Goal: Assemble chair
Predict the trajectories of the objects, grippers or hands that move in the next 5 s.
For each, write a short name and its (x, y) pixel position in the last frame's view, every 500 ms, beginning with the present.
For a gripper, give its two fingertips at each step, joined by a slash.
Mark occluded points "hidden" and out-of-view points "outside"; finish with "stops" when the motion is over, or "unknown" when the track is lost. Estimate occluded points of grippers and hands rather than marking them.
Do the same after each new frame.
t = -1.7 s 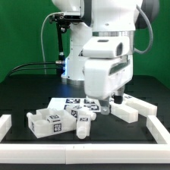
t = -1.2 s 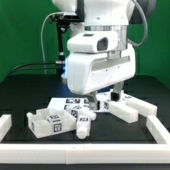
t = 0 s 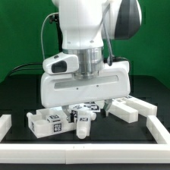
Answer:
white chair leg with threaded end: (83, 125) (83, 125) (88, 119) (84, 108) (66, 95) (44, 96) (35, 99) (32, 101) (30, 104) (29, 106) (29, 106)
gripper: (73, 121)/(100, 117) (74, 130)/(100, 126) (82, 129)/(93, 127) (79, 109)/(91, 106) (58, 96)/(70, 94) (37, 99)/(47, 98) (30, 101)/(41, 100) (23, 109)/(33, 108) (23, 107)/(41, 103) (57, 106)/(82, 102) (70, 108)/(93, 102)

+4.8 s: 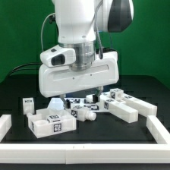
white chair leg with threaded end: (80, 113) (80, 113) (79, 110) (77, 108) (71, 107) (57, 107) (48, 107) stops
white square chair seat: (52, 123) (52, 123) (52, 123) (52, 123) (51, 124) (51, 125) (50, 126) stops
gripper: (70, 108)/(93, 103) (72, 108)/(92, 102) (76, 114)/(96, 108) (81, 113)/(90, 111) (62, 106)/(71, 104) (45, 109)/(55, 107) (43, 111)/(57, 108) (64, 96)/(86, 92) (82, 93)/(103, 89) (108, 85)/(127, 82) (110, 93)/(129, 90)

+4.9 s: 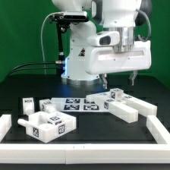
white chair back with two long legs: (122, 105) (122, 105) (122, 105) (122, 105) (122, 105) (124, 104) (125, 104) (125, 104) (125, 104) (125, 104) (127, 105)
white cube-shaped nut: (117, 94) (117, 94) (117, 95) (117, 95) (117, 94) (117, 94) (118, 94) (118, 94) (118, 94) (118, 94) (120, 94)
gripper: (109, 89)/(129, 87) (112, 100)/(131, 97) (112, 98)/(131, 95) (110, 93)/(129, 90) (111, 98)/(130, 95) (120, 97)/(123, 97) (122, 97)/(122, 97) (120, 97)/(127, 96) (115, 99)/(133, 96) (113, 111)/(132, 107) (117, 110)/(128, 108)

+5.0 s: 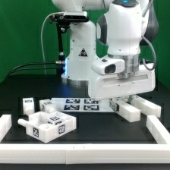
white chair back with two long legs: (127, 105) (133, 107) (136, 108) stops
white cube-shaped nut: (120, 94) (127, 96) (130, 97) (130, 97) (130, 97) (130, 97) (130, 97) (129, 94) (118, 91) (100, 95) (85, 103)
gripper: (117, 110)/(128, 108) (123, 112)/(132, 111) (122, 113)/(132, 112) (116, 105)/(138, 102) (119, 97)/(140, 94) (120, 94)/(140, 92) (124, 95)/(138, 94) (125, 91)/(133, 89) (116, 89)/(125, 87) (86, 96)/(93, 93) (76, 103)/(83, 100)

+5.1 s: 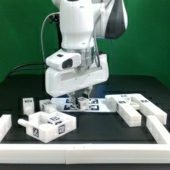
white cube-shaped nut: (82, 104) (76, 106) stops
white cube-shaped nut: (55, 124) (55, 124) (55, 124) (55, 124) (55, 124) (55, 124) (55, 124) (55, 124) (54, 124) (55, 114) (71, 95)
gripper: (76, 103)/(83, 100) (70, 106)/(77, 103) (63, 104)/(79, 97) (63, 98)/(81, 91) (47, 112)/(66, 104) (45, 115)/(64, 107) (41, 121)/(62, 112) (40, 124)/(61, 115) (46, 121)/(56, 117) (47, 111)/(56, 108) (68, 82)/(77, 80)

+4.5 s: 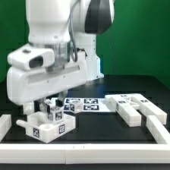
white cube-shaped nut: (76, 106) (76, 106) (76, 106) (76, 106) (76, 106) (76, 106) (76, 106) (75, 106) (74, 106) (71, 105) (71, 105)
white cube-shaped nut: (55, 114) (71, 95) (77, 84) (78, 80) (80, 85) (85, 95) (89, 99) (89, 102) (84, 105) (80, 107) (83, 108)
gripper: (47, 111)/(56, 108) (68, 82)/(77, 80) (70, 81)/(78, 80) (73, 71)/(80, 72) (73, 79)/(81, 79) (81, 92)/(90, 91) (80, 95)/(90, 93) (86, 97)/(95, 96) (78, 101)/(88, 101) (74, 102)/(84, 102) (81, 103)/(90, 103)

